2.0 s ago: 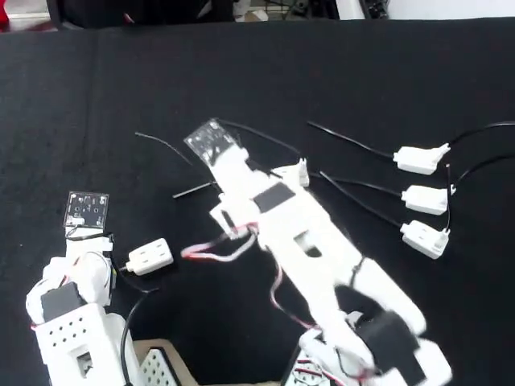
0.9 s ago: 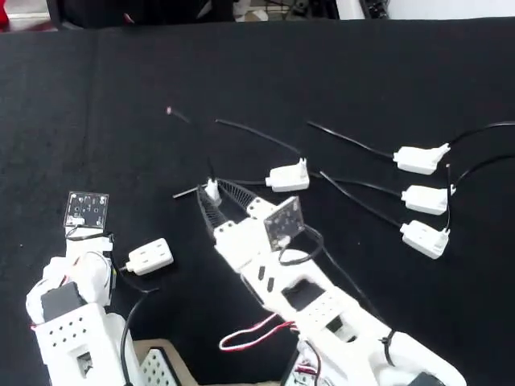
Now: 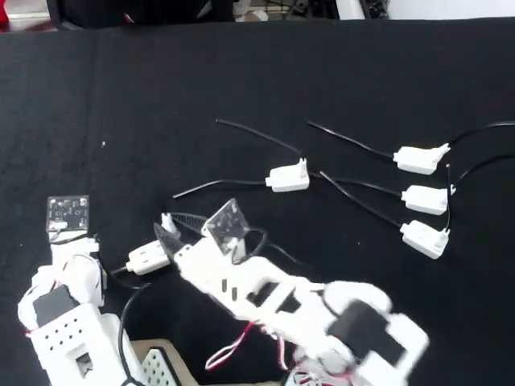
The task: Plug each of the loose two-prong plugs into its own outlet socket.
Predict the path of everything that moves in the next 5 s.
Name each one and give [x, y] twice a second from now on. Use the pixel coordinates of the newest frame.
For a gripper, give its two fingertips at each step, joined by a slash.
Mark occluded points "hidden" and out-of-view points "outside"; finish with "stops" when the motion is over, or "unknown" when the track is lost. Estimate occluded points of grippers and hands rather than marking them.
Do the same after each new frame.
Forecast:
white two-prong plug with black cord: [169, 224] [206, 195] [227, 187] [248, 179] [256, 176] [256, 176] [256, 176] [256, 176] [256, 176] [259, 175] [276, 169]
white outlet socket with black cord: [150, 257] [150, 257] hidden hidden hidden [153, 253] [159, 248] [160, 245] [167, 241] [176, 231] [181, 217]
left gripper: [75, 262]/[85, 262] [95, 256]/[108, 259] [116, 252]/[130, 262] [137, 249]/[153, 264] [148, 243]/[165, 263] [153, 236]/[170, 259] [148, 239]/[160, 260] [150, 238]/[160, 258] [158, 233]/[168, 253] [168, 222]/[178, 242] [173, 210]/[185, 228]
right gripper: [156, 224]/[171, 214] [193, 194]/[213, 185] [214, 184]/[234, 179] [235, 174]/[255, 174] [243, 170]/[264, 171] [243, 170]/[264, 171] [243, 170]/[264, 171] [243, 170]/[264, 171] [243, 170]/[264, 171] [246, 169]/[267, 170] [263, 162]/[284, 165]

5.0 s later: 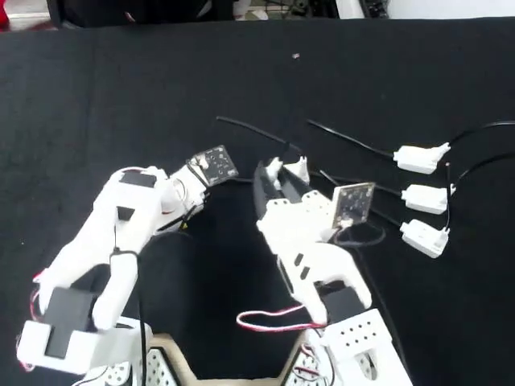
white two-prong plug with black cord: [274, 170] [292, 165] [295, 163] [242, 177] [214, 183] [191, 200] [193, 210] [200, 211] [197, 206] [196, 203] [198, 202]
white outlet socket with black cord: [181, 217] [186, 218] [190, 226] stops
left gripper: [173, 210]/[184, 228] [168, 206]/[181, 225] [154, 204]/[169, 223] [91, 246]/[114, 251] [79, 255]/[102, 256] [79, 255]/[101, 257] [80, 256]/[103, 258] [82, 257]/[104, 258] stops
right gripper: [261, 163]/[282, 166] [280, 157]/[301, 162] [282, 157]/[303, 162] [229, 173]/[250, 171] [204, 182]/[221, 176] [179, 198]/[195, 189] [180, 207]/[196, 198] [188, 209]/[203, 200] [186, 206]/[202, 197] [184, 203]/[201, 195] [186, 202]/[202, 194]

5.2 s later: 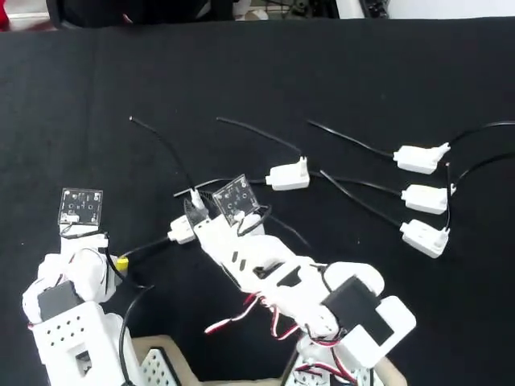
white two-prong plug with black cord: [197, 200] [199, 199] [200, 198] [201, 201] [204, 204] [211, 205] [237, 185] [300, 154] [347, 154] stops
white outlet socket with black cord: [192, 227] [192, 227] [192, 227] [192, 229] [192, 232] [192, 234] [192, 235] [192, 236] hidden [193, 238] [196, 230]
left gripper: [85, 257]/[106, 261] [85, 257]/[106, 261] [85, 257]/[106, 261] [85, 257]/[106, 261] [85, 257]/[106, 261] [85, 257]/[106, 261] [98, 254]/[119, 260] [135, 248]/[154, 262] [168, 241]/[180, 262] [185, 229]/[191, 251] [191, 221]/[198, 242]
right gripper: [186, 200]/[202, 192] [187, 198]/[203, 191] [189, 198]/[205, 190] [190, 201]/[206, 194] [194, 205]/[210, 198] [201, 206]/[217, 199] [227, 187]/[244, 181] [289, 154]/[309, 153] [335, 150]/[356, 155] stops

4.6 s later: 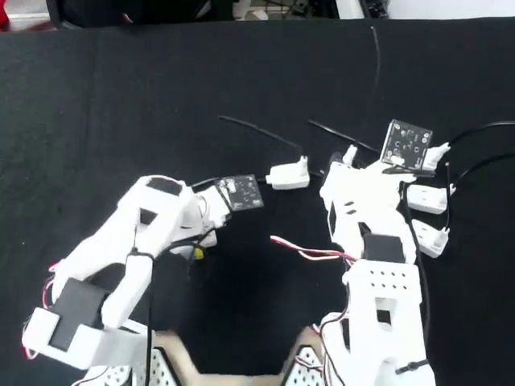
white two-prong plug with black cord: [349, 156] [349, 156] [349, 156] [330, 168] [305, 191] [280, 216] [260, 234] [254, 229] [248, 223] [245, 220] [244, 218]
white outlet socket with black cord: [194, 237] [196, 228] [202, 211] stops
left gripper: [188, 228]/[194, 249] [192, 220]/[200, 240] [196, 203]/[208, 221] [192, 200]/[211, 215] [156, 222]/[176, 232] [111, 249]/[131, 254] [76, 271]/[95, 272] [79, 272]/[98, 273] stops
right gripper: [337, 154]/[358, 158] [337, 154]/[358, 158] [337, 154]/[358, 158] [319, 168]/[339, 169] [296, 193]/[314, 190] [273, 219]/[289, 212] [253, 238]/[267, 229] [247, 233]/[261, 224] [242, 227]/[255, 218] [239, 224]/[253, 215] [238, 222]/[251, 213]

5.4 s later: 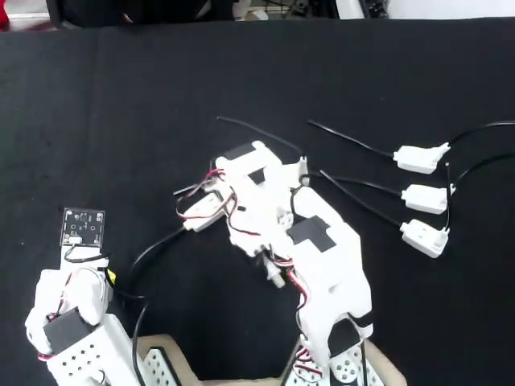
white two-prong plug with black cord: [243, 217] [244, 195] [236, 173] [227, 192] [220, 194] [217, 188] [217, 193] [216, 197] [215, 199] [213, 202] [212, 205]
right gripper: [237, 221]/[250, 212] [237, 198]/[251, 190] [229, 176]/[243, 168] [219, 193]/[233, 184] [211, 194]/[225, 185] [210, 189]/[222, 179] [208, 194]/[222, 184] [207, 198]/[222, 189] [206, 200]/[222, 192] [206, 203]/[221, 195] [204, 206]/[219, 198]

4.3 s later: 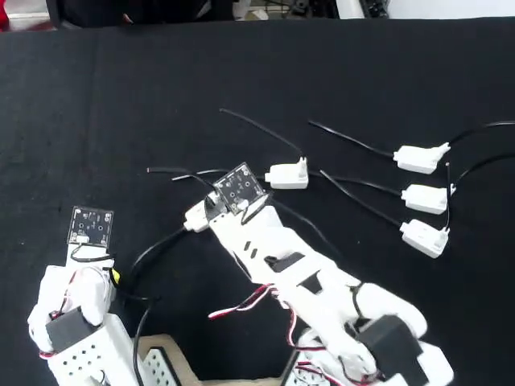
white two-prong plug with black cord: [214, 201] [212, 204] [211, 207] [234, 205] [294, 196] [379, 200] [394, 204] stops
white outlet socket with black cord: [205, 213] [205, 215] [205, 216] [227, 212] [284, 200] [365, 204] [380, 208] stops
left gripper: [87, 271]/[105, 275] [87, 271]/[105, 275] [87, 271]/[105, 275] [88, 271]/[106, 275] [90, 271]/[108, 276] [90, 271]/[109, 276] [90, 270]/[109, 275] [89, 267]/[109, 270] [87, 264]/[110, 264] [85, 259]/[110, 256] [83, 255]/[109, 247]
right gripper: [206, 202]/[221, 194] [205, 205]/[220, 197] [204, 208]/[218, 200] [226, 206]/[241, 199] [286, 197]/[302, 191] [371, 199]/[388, 198] [381, 204]/[399, 204] [357, 216]/[380, 213] [334, 227]/[360, 222] [327, 236]/[348, 232] [330, 243]/[342, 240]

